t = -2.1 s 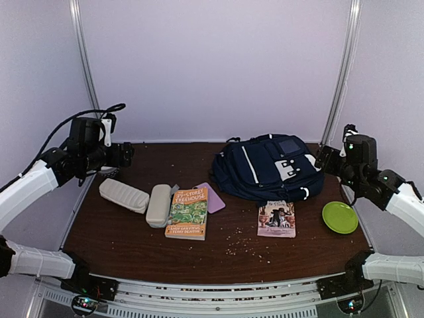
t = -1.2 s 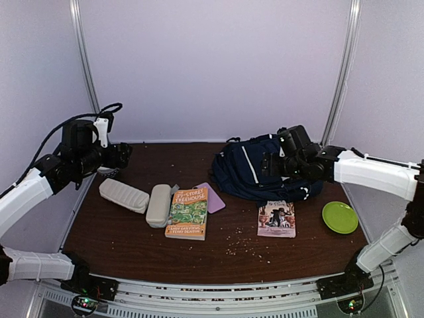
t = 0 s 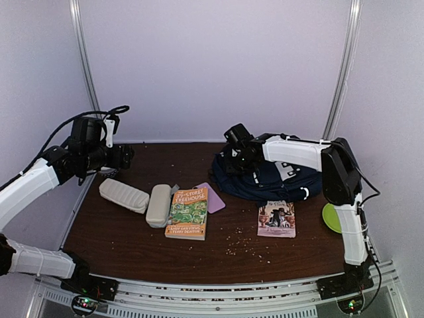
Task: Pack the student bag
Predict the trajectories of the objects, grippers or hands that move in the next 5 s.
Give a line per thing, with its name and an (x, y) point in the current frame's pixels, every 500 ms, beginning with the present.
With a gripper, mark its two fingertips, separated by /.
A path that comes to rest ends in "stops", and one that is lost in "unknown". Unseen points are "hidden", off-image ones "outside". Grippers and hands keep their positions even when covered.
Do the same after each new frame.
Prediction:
navy backpack: (268, 168) (268, 178) (268, 187) (268, 189) (268, 189) (266, 188) (261, 183) (255, 173) (243, 163) (219, 162) (218, 193)
left gripper: (133, 152)/(131, 162) (132, 153)/(130, 164) (131, 154)/(129, 165) (133, 154)/(131, 166) (135, 153)/(132, 164) (136, 154)/(133, 165) (137, 155)/(134, 166) (137, 156)/(134, 167) (133, 155)/(131, 166) (124, 148)/(123, 161) (128, 151)/(126, 163)
right gripper: (227, 168)/(232, 173) (238, 187)/(244, 191) (250, 205)/(256, 210) (274, 170)/(274, 180) (292, 179)/(293, 189) (289, 187)/(291, 194) (283, 177)/(285, 182) (273, 149)/(274, 154) (257, 129)/(258, 134) (237, 123)/(239, 127) (242, 155)/(244, 161)

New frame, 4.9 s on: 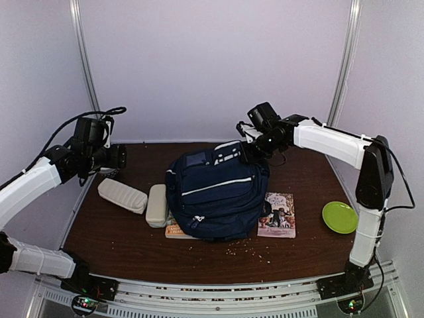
navy backpack: (217, 193) (219, 194) (221, 192) (223, 190) stops
left gripper: (126, 150)/(125, 163) (139, 155)/(136, 166) (160, 170)/(158, 178) (181, 185)/(180, 191) (201, 204)/(199, 211) (215, 224)/(212, 231) (223, 222)/(221, 229) (225, 221)/(223, 228) (225, 223)/(224, 228) stops
right gripper: (240, 154)/(243, 159) (251, 165)/(252, 175) (263, 170)/(264, 179) (275, 174)/(276, 183) (261, 174)/(262, 184) (248, 214)/(250, 224) (254, 217)/(255, 225) (256, 217)/(257, 224) (256, 217)/(257, 225) (254, 219)/(255, 226) (248, 220)/(250, 227)

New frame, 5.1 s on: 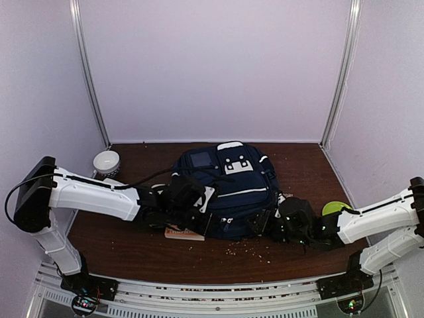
left gripper: (221, 223)/(220, 227) (217, 222)/(216, 225) (214, 219)/(213, 223) (213, 220)/(211, 224) (214, 224)/(212, 229) (219, 226)/(217, 232) (226, 227)/(224, 233) (224, 225)/(223, 231) (222, 224)/(221, 229) (211, 218)/(209, 221) (203, 214)/(202, 217)
right gripper: (246, 221)/(249, 228) (246, 218)/(248, 225) (245, 214)/(248, 221) (243, 212)/(246, 219) (241, 214)/(245, 221) (244, 222)/(246, 225) (245, 222)/(246, 225) (245, 222)/(246, 225) (245, 222)/(246, 225) (247, 221)/(248, 225) (253, 222)/(254, 225)

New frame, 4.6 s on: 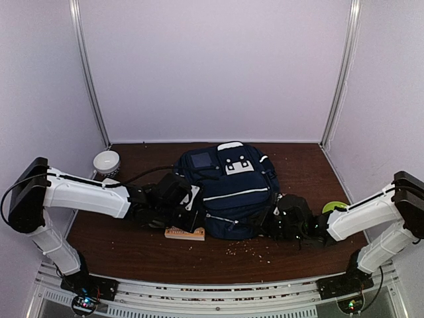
navy backpack: (228, 190) (230, 191) (234, 192) (239, 194) stops
orange Treehouse book: (187, 213) (187, 213) (189, 216) (190, 220) stops
left gripper: (207, 215)/(205, 219) (202, 213)/(201, 217) (200, 211)/(198, 216) (223, 215)/(219, 221) (242, 219)/(238, 224) (246, 219)/(242, 223) (242, 218)/(239, 221) (240, 219)/(236, 222) stops
right gripper: (247, 221)/(248, 225) (255, 222)/(256, 226) (263, 223)/(264, 226) (269, 223)/(270, 226) (271, 222)/(272, 226) (271, 221)/(272, 226) (268, 221)/(270, 228) (259, 226)/(261, 234) (254, 229)/(256, 236) (265, 228)/(267, 235) (258, 228)/(260, 235)

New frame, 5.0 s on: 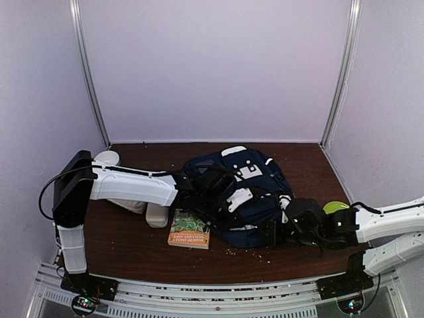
left gripper: (240, 222)/(237, 225) (240, 222)/(237, 225) (240, 221)/(237, 225) (240, 222)/(237, 225) (240, 222)/(237, 225) (240, 222)/(237, 225) (240, 222)/(237, 226) (241, 224)/(237, 228) (245, 225)/(238, 231) (261, 224)/(252, 232) (266, 229)/(257, 235)
right gripper: (258, 228)/(260, 235) (253, 230)/(255, 237) (248, 233)/(250, 239) (248, 233)/(250, 238) (247, 233)/(248, 238) (248, 233)/(250, 237) (256, 231)/(258, 236) (274, 226)/(276, 231) (280, 224)/(281, 229) stops

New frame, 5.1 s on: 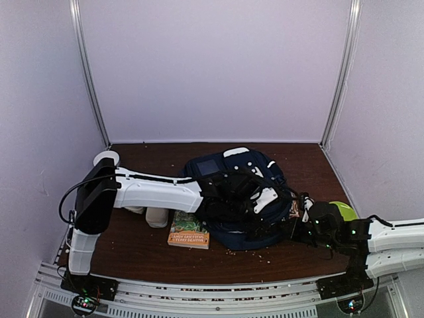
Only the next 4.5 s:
navy backpack: (238, 197) (236, 198) (233, 200) (230, 202) (230, 204) (232, 205) (235, 201) (239, 196) (242, 194) (245, 194)
orange Treehouse book: (191, 221) (191, 221) (191, 221) (187, 220) (185, 219) (185, 219) (183, 218) stops
left gripper: (266, 230)/(257, 236) (253, 229)/(246, 234) (230, 227)/(224, 231) (215, 232)/(210, 236) (208, 237)/(204, 240) (209, 237)/(204, 241) (222, 228)/(217, 233) (238, 218)/(231, 224) (241, 213)/(233, 220) (242, 210)/(232, 218)
right gripper: (279, 224)/(280, 229) (277, 222)/(277, 227) (277, 215)/(278, 219) (276, 216)/(276, 221) (277, 223)/(277, 227) (278, 224)/(279, 228) (284, 214)/(285, 218) (291, 202)/(292, 207) (288, 205)/(289, 210) (282, 211)/(283, 217)

